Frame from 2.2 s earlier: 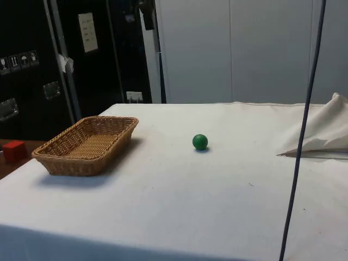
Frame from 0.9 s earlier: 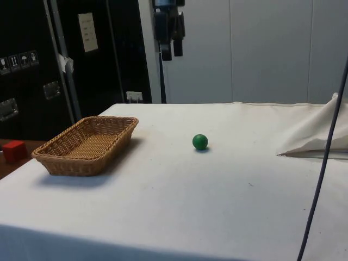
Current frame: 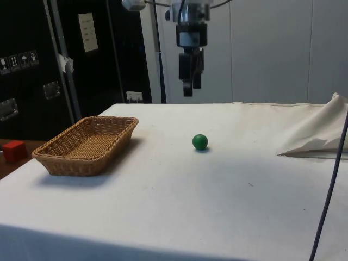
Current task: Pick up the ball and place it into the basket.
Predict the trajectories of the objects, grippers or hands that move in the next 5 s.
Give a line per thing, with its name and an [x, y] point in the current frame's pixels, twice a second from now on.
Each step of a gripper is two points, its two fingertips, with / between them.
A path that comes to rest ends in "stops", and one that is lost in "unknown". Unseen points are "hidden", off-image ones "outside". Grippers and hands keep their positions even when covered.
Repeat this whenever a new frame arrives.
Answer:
green ball: [200, 142] [200, 142] [200, 142] [200, 142] [200, 142] [200, 142] [197, 137] [189, 126] [182, 114] [171, 98] [159, 83]
black two-finger gripper: [188, 95]/[197, 87] [192, 112]/[202, 103] [195, 127]/[204, 116] [196, 139]/[205, 126] [196, 144]/[205, 130] [194, 146]/[202, 134] [193, 141]/[199, 133] [185, 129]/[191, 122] [177, 117]/[184, 110] [166, 101]/[174, 95] [153, 85]/[163, 80]

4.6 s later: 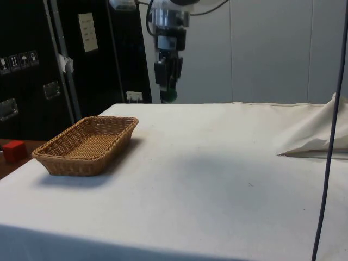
green ball: [169, 95] [157, 80] [140, 82] [125, 87] [111, 101] [102, 116] [100, 129] [104, 134] [109, 137] [113, 139] [112, 139]
black two-finger gripper: [164, 98]/[172, 91] [151, 82]/[160, 78] [134, 84]/[144, 80] [118, 89]/[128, 84] [104, 104]/[115, 98] [96, 120]/[106, 113] [95, 133]/[104, 125] [94, 135]/[105, 126] [93, 131]/[106, 121] [92, 124]/[108, 113] [97, 106]/[112, 98]

